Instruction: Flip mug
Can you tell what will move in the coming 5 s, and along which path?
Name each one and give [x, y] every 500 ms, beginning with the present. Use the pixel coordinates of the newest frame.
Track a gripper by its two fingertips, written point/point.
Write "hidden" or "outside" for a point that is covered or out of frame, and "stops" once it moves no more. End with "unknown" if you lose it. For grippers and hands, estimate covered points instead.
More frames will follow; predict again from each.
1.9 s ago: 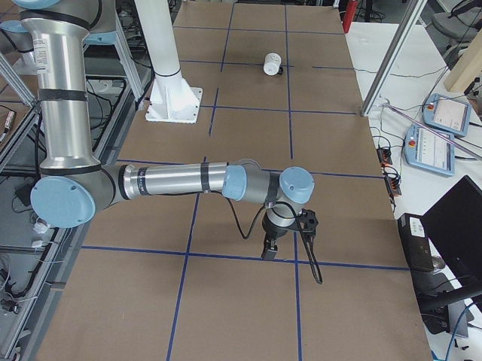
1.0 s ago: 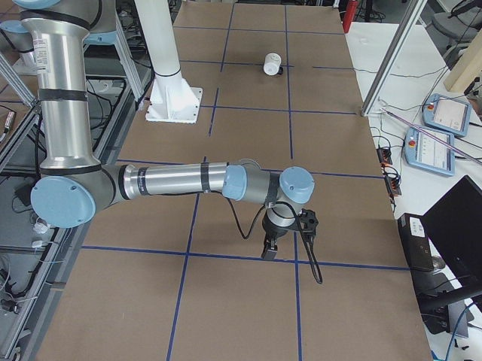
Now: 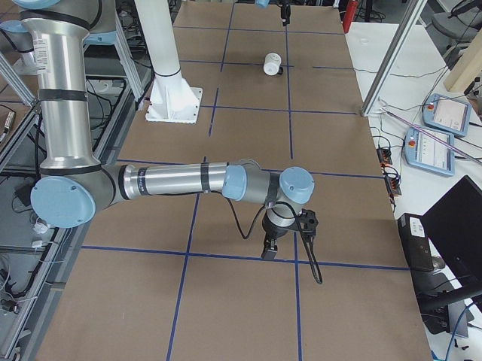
white mug with black handle: [273, 64] [273, 64] [273, 64] [273, 64] [273, 64] [273, 64] [273, 64] [273, 64] [272, 64] [274, 69] [277, 74]
robot's left gripper: [284, 28]/[281, 30] [275, 40]/[274, 40] [273, 50]/[274, 48] [271, 58]/[272, 55] [270, 62]/[271, 60] [270, 64]/[271, 62] [270, 63]/[271, 63] [271, 62]/[271, 62] [271, 64]/[271, 63] [274, 66]/[275, 66] [277, 73]/[277, 73]

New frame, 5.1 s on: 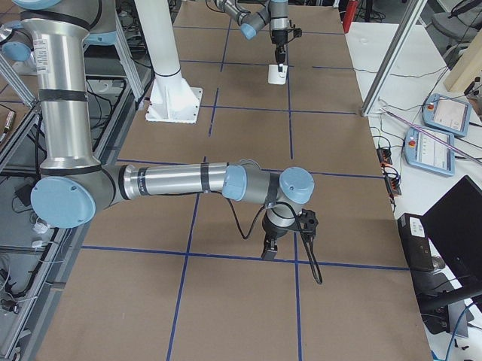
white mug with black handle: [277, 74] [274, 85] [272, 94] [269, 98] stops
robot's left gripper: [277, 75]/[277, 75] [273, 89]/[273, 89] [270, 99]/[270, 100] [265, 103]/[265, 104] [263, 104]/[263, 105] [263, 95]/[260, 105] [273, 75]/[269, 85] [291, 44]/[285, 52] [298, 30]/[292, 38] [293, 17]/[288, 25] [283, 4]/[279, 11]

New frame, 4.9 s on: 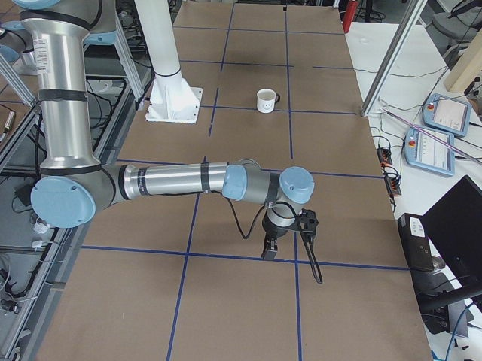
robot's left gripper: [284, 6]/[280, 13] outside/[272, 3] outside/[269, 1] outside stops

